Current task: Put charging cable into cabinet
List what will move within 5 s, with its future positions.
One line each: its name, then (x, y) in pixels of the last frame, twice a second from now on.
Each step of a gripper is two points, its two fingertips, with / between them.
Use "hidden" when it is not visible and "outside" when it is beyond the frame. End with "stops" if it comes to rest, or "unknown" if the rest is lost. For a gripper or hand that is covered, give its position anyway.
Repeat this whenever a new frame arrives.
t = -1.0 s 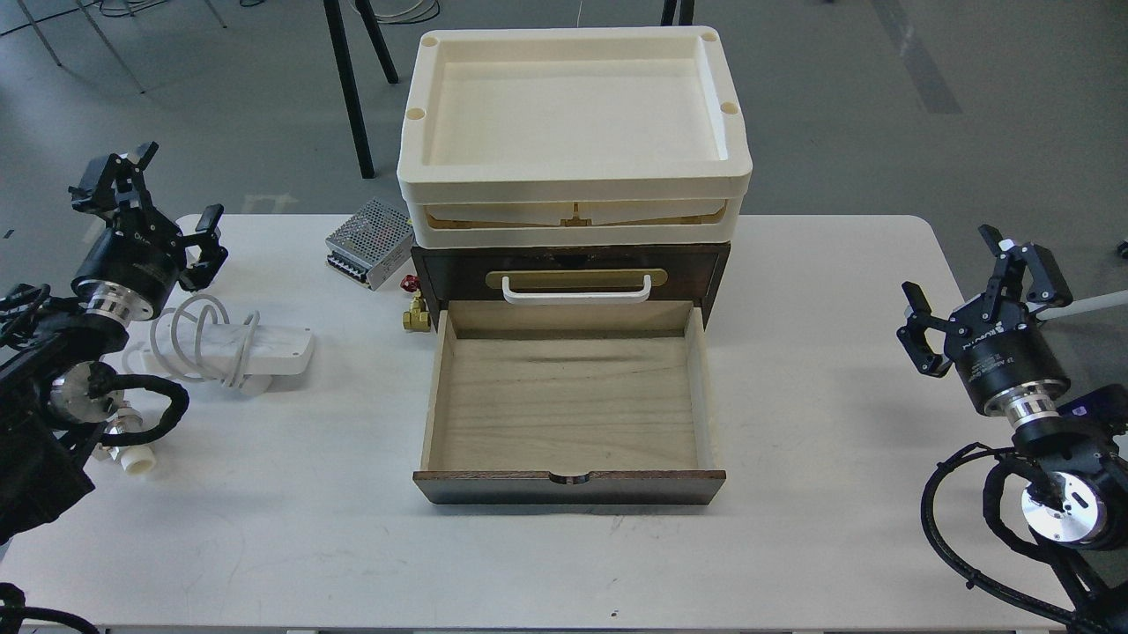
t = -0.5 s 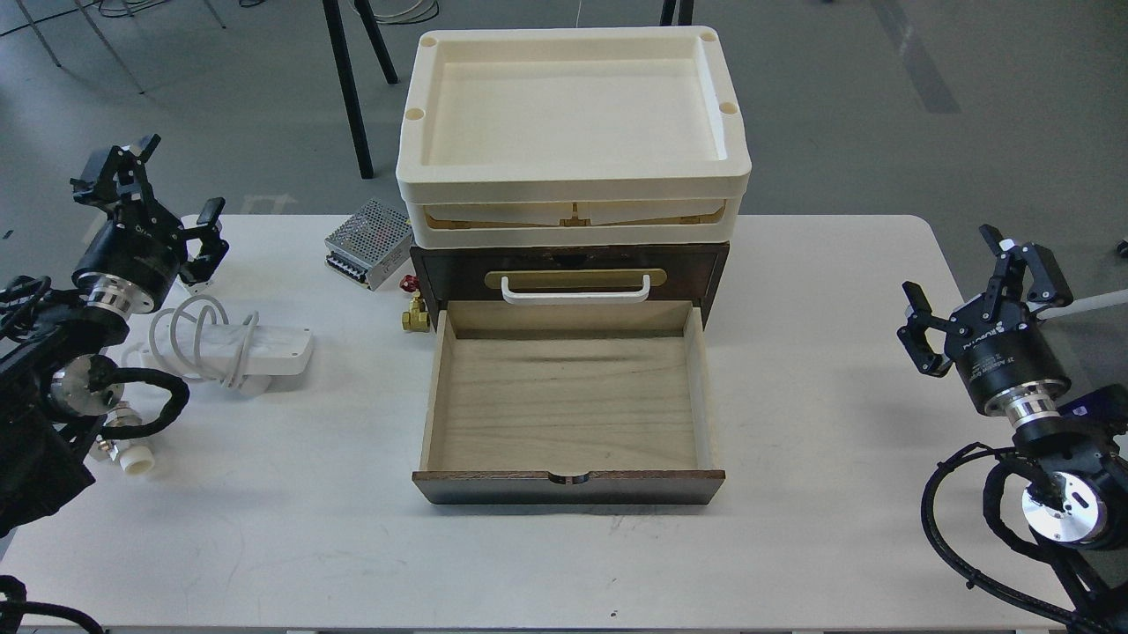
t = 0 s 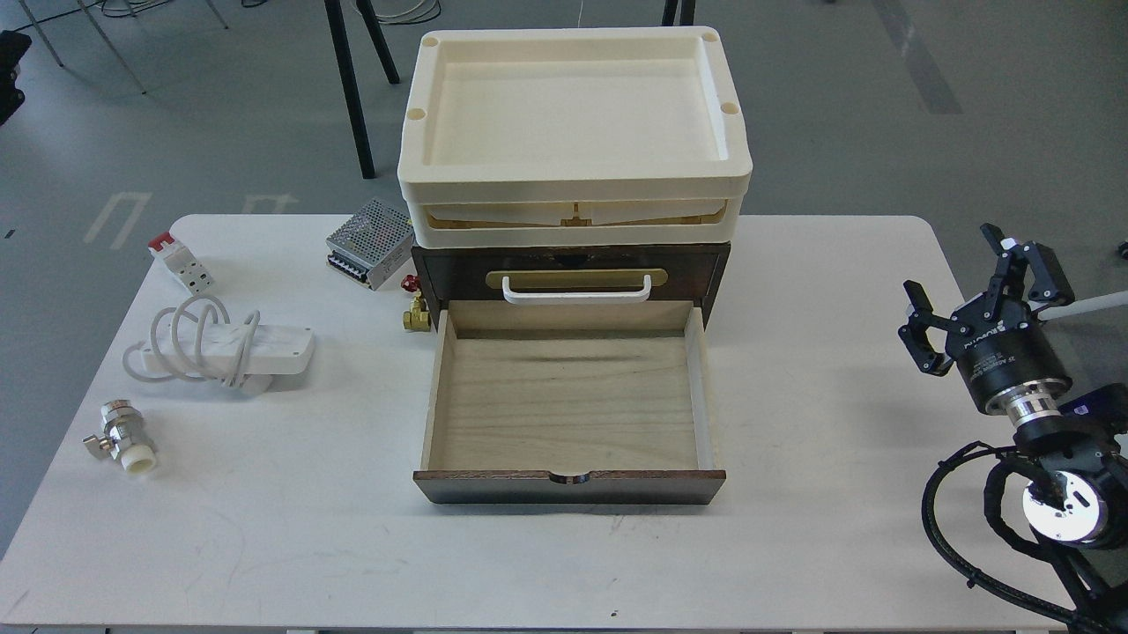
white power strip with coiled cable: (222, 349) (222, 349) (222, 349) (222, 349) (222, 355) (158, 288) (72, 188) hidden (561, 21) (631, 313) (622, 357)
robot's left gripper: outside/(2, 28) (159, 94)/(93, 110) (182, 308)/(109, 302) (202, 333)/(140, 328) (171, 348)/(170, 348) (146, 295)/(145, 295) outside outside outside (639, 279)/(636, 278) (613, 356)/(610, 355)

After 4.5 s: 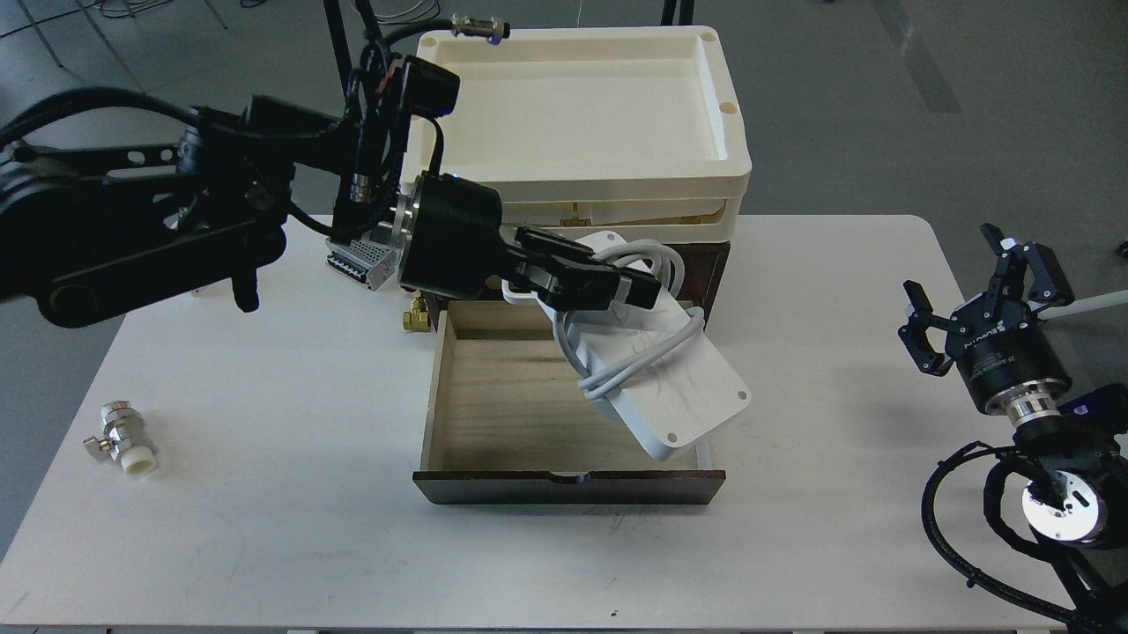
white power strip with coiled cable: (638, 343) (621, 358) (603, 373) (587, 379) (554, 379) stops
robot's left gripper: (638, 299)/(635, 298) (611, 358)/(609, 357) (606, 357)/(603, 357) (584, 355)/(575, 354) (576, 363)/(548, 361) (563, 368)/(534, 362) (528, 344)/(497, 337) (436, 323)/(405, 321) (253, 234)/(257, 287) (214, 196)/(260, 251) unknown

